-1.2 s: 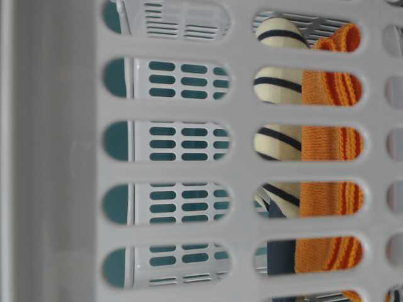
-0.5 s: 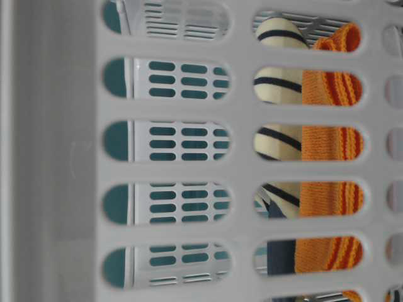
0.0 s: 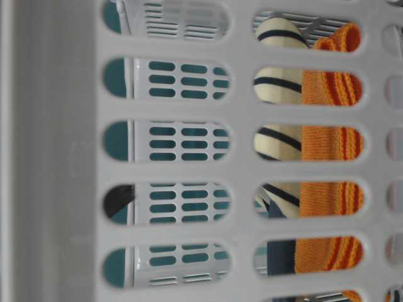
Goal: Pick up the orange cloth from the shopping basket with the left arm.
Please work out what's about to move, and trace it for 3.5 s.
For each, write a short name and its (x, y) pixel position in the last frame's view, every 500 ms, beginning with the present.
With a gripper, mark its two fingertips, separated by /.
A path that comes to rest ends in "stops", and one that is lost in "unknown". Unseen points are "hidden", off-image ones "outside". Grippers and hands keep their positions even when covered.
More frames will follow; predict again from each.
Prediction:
orange knitted cloth: (338, 162) (338, 162) (343, 164) (338, 163) (327, 160) hidden hidden hidden
black robot gripper: (142, 171)/(134, 191) (266, 157)/(248, 181) (358, 148)/(341, 175) (364, 148)/(353, 170) (352, 148)/(340, 167) outside outside outside

